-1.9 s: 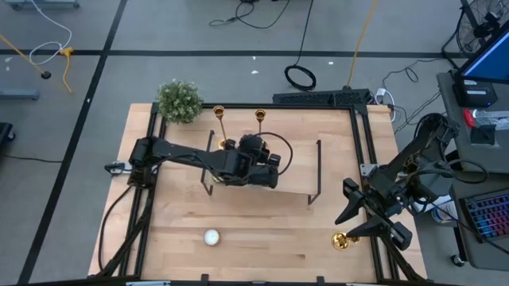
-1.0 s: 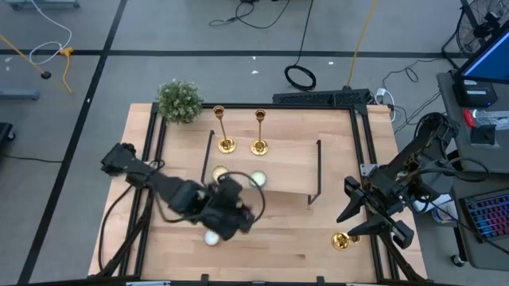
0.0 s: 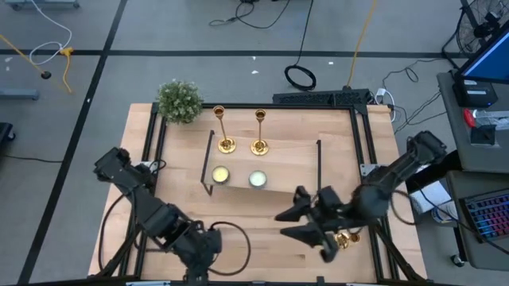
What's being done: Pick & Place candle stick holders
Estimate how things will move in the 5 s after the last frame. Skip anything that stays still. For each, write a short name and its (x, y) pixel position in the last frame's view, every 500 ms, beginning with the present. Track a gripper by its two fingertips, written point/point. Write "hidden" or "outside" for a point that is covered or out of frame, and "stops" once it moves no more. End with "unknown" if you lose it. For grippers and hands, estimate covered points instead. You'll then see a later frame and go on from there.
robot's left gripper: (207, 259)/(207, 275) (203, 243)/(206, 258) (201, 232)/(206, 246) (197, 227)/(204, 240) (199, 234)/(207, 244) (200, 236)/(209, 244) (194, 239)/(208, 249) (210, 241)/(228, 250) (207, 234)/(226, 241) (201, 233)/(222, 236) (199, 234)/(220, 237)
robot's right gripper: (281, 231)/(276, 220) (270, 226)/(266, 215) (269, 224)/(266, 213) (269, 224)/(266, 213) (268, 223)/(265, 212) (267, 222)/(264, 211) (266, 220)/(264, 209) (267, 233)/(264, 222) (271, 231)/(269, 219) stops

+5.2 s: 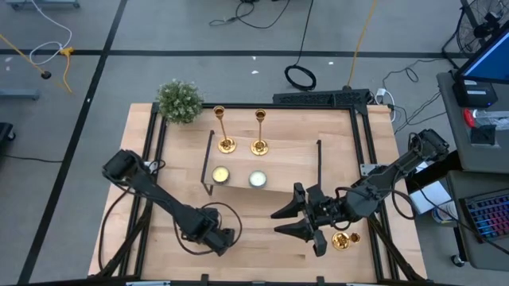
robot's left gripper: (201, 237)/(222, 240) (200, 235)/(220, 239) (203, 237)/(221, 240) (212, 239)/(227, 241) (226, 244)/(241, 246) (249, 233)/(263, 234) (270, 222)/(283, 222) stops
robot's right gripper: (274, 228)/(271, 217) (274, 228)/(271, 217) (274, 228)/(271, 217) (275, 232)/(272, 221) (276, 234)/(275, 223) (285, 238)/(284, 222) (288, 234)/(289, 211) (283, 232)/(286, 210) (278, 228)/(281, 206) stops

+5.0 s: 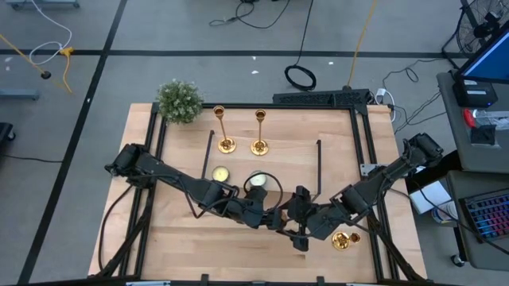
white candle in copper cup: (282, 217) (282, 217) (282, 217) (282, 217) (282, 217) (282, 217) (283, 218) (283, 218) (283, 212) (279, 197) (276, 182)
robot's left gripper: (272, 222)/(285, 223) (272, 221)/(285, 223) (273, 221)/(285, 222) (282, 220)/(293, 221) (275, 220)/(288, 221) (276, 220)/(288, 222) (276, 220)/(289, 222) (277, 221)/(292, 225) (269, 214)/(285, 219) (263, 213)/(276, 220) (238, 209)/(246, 220)
robot's right gripper: (276, 231)/(279, 209) (276, 231)/(279, 209) (276, 230)/(279, 208) (276, 232)/(278, 210) (276, 233)/(279, 211) (277, 233)/(279, 214) (277, 233)/(279, 214) (277, 234)/(279, 215) (278, 235)/(280, 217) (276, 234)/(278, 215) (269, 191)/(277, 176)

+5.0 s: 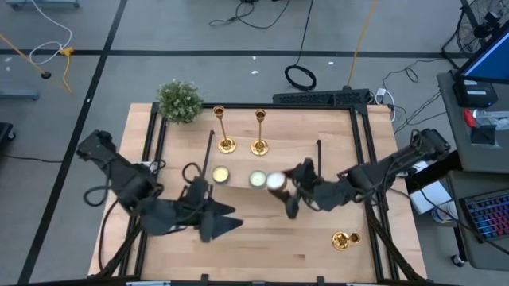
white candle in copper cup: (276, 182) (281, 180) (286, 178) (290, 179) (290, 183) (289, 184) (284, 192) (287, 235) (283, 232) (280, 229) (263, 216)
robot's left gripper: (238, 209)/(246, 220) (222, 225)/(228, 243) (214, 226)/(221, 245) (216, 224)/(224, 242) (216, 224)/(224, 241) (216, 222)/(225, 238) (217, 221)/(225, 238) (212, 239)/(216, 261) (159, 282)/outside outside (132, 278)/outside
robot's right gripper: (269, 191)/(277, 176) (268, 168)/(280, 158) (275, 169)/(288, 160) (285, 181)/(297, 172) (282, 186)/(294, 176) (280, 188)/(291, 177) (275, 197)/(285, 183) (283, 246)/(283, 227) (289, 267)/(285, 247) (273, 248)/(279, 232) (250, 216)/(264, 206)

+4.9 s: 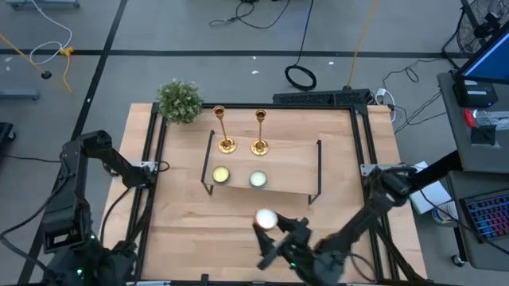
white candle in copper cup: (266, 220) (253, 201) (265, 201) (276, 193) (287, 185) (291, 180) (285, 178) (279, 177) (295, 159) (316, 142) (332, 133)
robot's left gripper: (130, 284)/outside (143, 258)/outside (145, 257)/outside (146, 255)/outside (148, 253)/(137, 284) (150, 248)/(140, 279) (150, 241)/(142, 272) (149, 241)/(142, 271) (157, 235)/(154, 264) (177, 228)/(181, 252) (193, 230)/(199, 250)
robot's right gripper: (256, 222)/(270, 211) (243, 201)/(259, 192) (253, 203)/(269, 192) (266, 236)/(279, 222) (288, 191)/(300, 181) (282, 186)/(295, 176) (271, 195)/(285, 185) (269, 178)/(283, 172) (283, 161)/(298, 154) (304, 148)/(312, 133) (335, 143)/(331, 120)

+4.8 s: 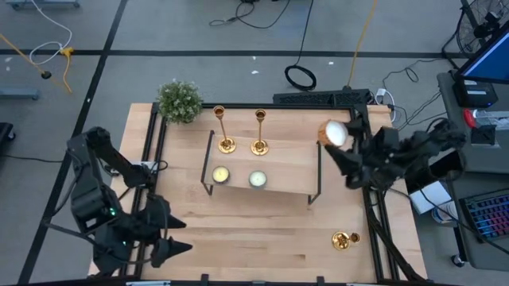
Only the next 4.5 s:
white candle in copper cup: (332, 133) (322, 124) (304, 91) (322, 84) (307, 110) (292, 138) (283, 168) (291, 178) (293, 180) (292, 183)
robot's left gripper: (188, 226)/(193, 247) (199, 229)/(206, 248) (203, 229)/(211, 245) (204, 228)/(211, 246) (200, 234)/(206, 253) (191, 243)/(194, 266) (187, 246)/(189, 270) stops
robot's right gripper: (325, 144)/(326, 123) (313, 137)/(310, 117) (294, 80)/(308, 73) (316, 80)/(333, 80) (297, 101)/(314, 101) (283, 136)/(298, 131) (273, 170)/(287, 162) (284, 179)/(298, 172) (286, 184)/(300, 177) (284, 185)/(299, 178)

